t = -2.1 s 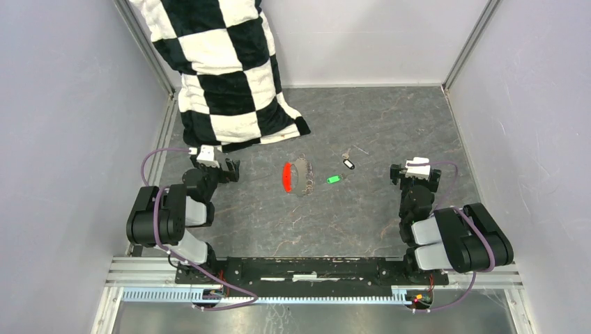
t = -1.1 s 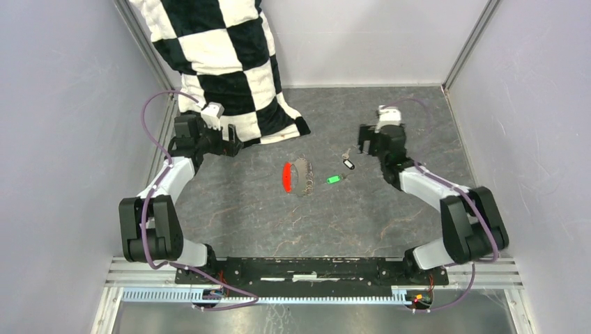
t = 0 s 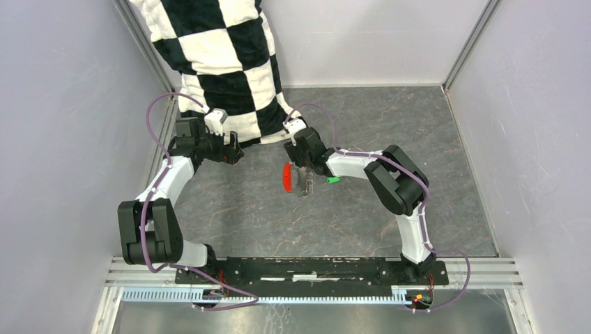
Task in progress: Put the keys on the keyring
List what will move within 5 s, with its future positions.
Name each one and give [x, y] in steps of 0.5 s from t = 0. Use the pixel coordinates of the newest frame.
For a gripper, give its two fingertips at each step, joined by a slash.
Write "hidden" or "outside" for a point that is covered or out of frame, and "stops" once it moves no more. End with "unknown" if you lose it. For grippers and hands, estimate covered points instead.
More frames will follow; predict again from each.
metal keyring holder with red handle: [297, 176] [297, 178] [296, 179] [296, 179] [296, 180] [292, 184] [289, 184] [288, 187] [287, 192] [283, 198] [274, 207]
robot's left gripper: [223, 148]/[242, 153] [223, 149]/[242, 154] [224, 148]/[242, 153] [225, 149]/[242, 154] [226, 150]/[243, 155] [235, 153]/[250, 158] [262, 166]/[271, 177] [273, 171]/[276, 178] [277, 176]/[279, 181] [276, 180]/[278, 186] [271, 184]/[274, 190]
robot's right gripper: [295, 158]/[307, 151] [298, 154]/[301, 152] [292, 153]/[292, 153] [297, 155]/[312, 148] [302, 159]/[306, 158] [297, 160]/[297, 160] [291, 161]/[291, 161] [285, 171]/[285, 171] [283, 175]/[283, 175] stops

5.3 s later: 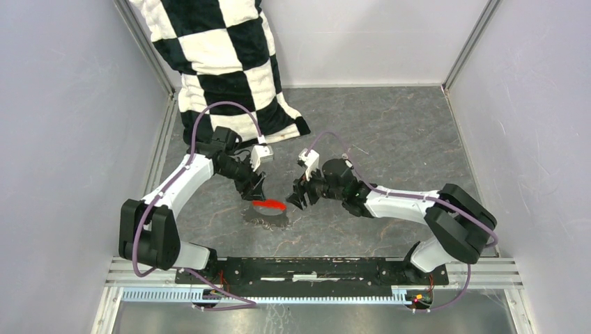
robot's left gripper: [261, 186]/[266, 199] [246, 204]/[248, 220] [247, 206]/[249, 220] [248, 206]/[249, 219] [250, 199]/[251, 215] [256, 191]/[257, 210] [256, 191]/[257, 210] [255, 193]/[256, 212] [259, 194]/[258, 213] [268, 198]/[266, 213] [269, 199]/[267, 210]
robot's right gripper: [287, 199]/[297, 186] [293, 228]/[299, 220] [289, 225]/[296, 215] [289, 224]/[293, 217] [289, 219]/[289, 219] [285, 224]/[295, 207] [287, 218]/[291, 210] [289, 214]/[289, 213] [281, 208]/[281, 208] [271, 210]/[271, 210] [271, 208]/[271, 208]

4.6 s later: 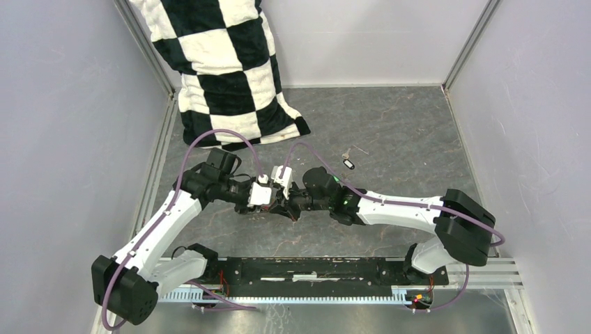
metal keyring holder with red handle: [269, 206] [272, 206] [274, 207] [275, 207] [278, 211] [279, 211] [276, 207] [277, 208] [281, 203] [288, 196] [290, 194]
robot's left gripper: [270, 198]/[268, 211] [271, 197]/[268, 210] [273, 194]/[271, 211] [275, 198]/[275, 203] [275, 195]/[274, 204] [275, 200]/[275, 201] [275, 202]/[275, 202] [277, 200]/[277, 200] [281, 193]/[281, 193] [284, 186]/[284, 186] [289, 183]/[289, 183]
robot's right gripper: [270, 210]/[270, 210] [272, 208]/[272, 208] [275, 202]/[275, 202] [276, 201]/[276, 201] [276, 201]/[276, 201] [276, 201]/[276, 201] [274, 200]/[274, 200] [277, 202]/[280, 185] [300, 200]/[302, 180] [296, 193]/[297, 181] [295, 188]/[298, 171]

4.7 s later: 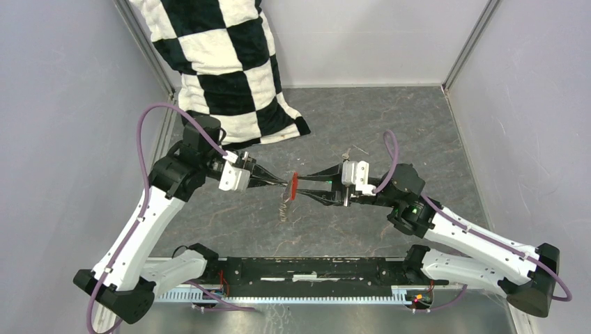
robot's left gripper: [287, 184]/[287, 184] [290, 183]/[290, 183] [293, 175]/[293, 175] [293, 175]/[293, 175] [294, 171]/[292, 180] [290, 180]/[290, 189] [291, 184]/[291, 186] [290, 188]/[290, 188] stops
robot's right gripper: [295, 188]/[297, 177] [291, 184]/[294, 169] [289, 179]/[291, 169] [291, 172]/[291, 170] [292, 170]/[292, 170] [296, 174]/[296, 174] [292, 183]/[292, 183] stops

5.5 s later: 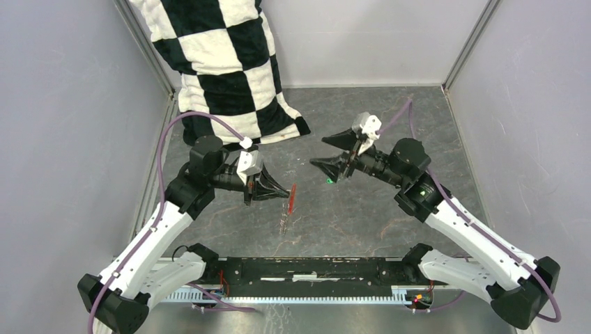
key with green tag: [337, 179] [337, 179] [337, 179] [337, 179] [337, 179] [337, 179] [337, 179] [334, 186] [331, 193] stops
robot's right gripper: [311, 158]/[323, 138] [343, 167]/[361, 161] [341, 162]/[354, 158] [337, 175]/[347, 173] [336, 175]/[344, 173] [335, 173]/[343, 171] [339, 171]/[341, 170] [337, 169]/[337, 169] [331, 194]/[331, 194] [327, 196]/[333, 191] [334, 203]/[340, 198]

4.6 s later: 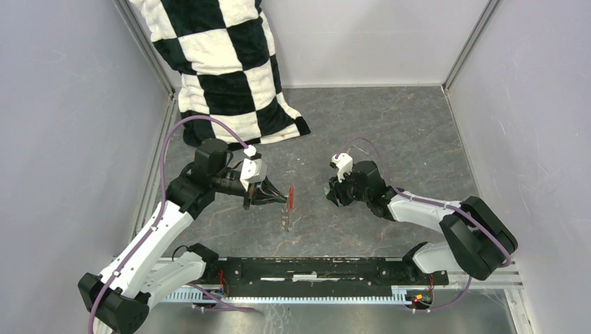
metal keyring holder with red handle: [289, 208] [290, 207] [289, 208] [289, 208] [289, 209] [288, 209] [289, 215] stops
key with green tag: [331, 195] [331, 197] [331, 197] [331, 196] [331, 196] [326, 196] [312, 200] [305, 204] [299, 211] [296, 212] [293, 212]
robot's right gripper: [327, 196]/[333, 191] [334, 203]/[340, 197] [333, 199]/[337, 194] [333, 198]/[334, 197] [332, 198]/[332, 198] [326, 193]/[326, 193] [312, 195]/[312, 195] [306, 204]/[306, 204] [298, 211]/[298, 211] stops

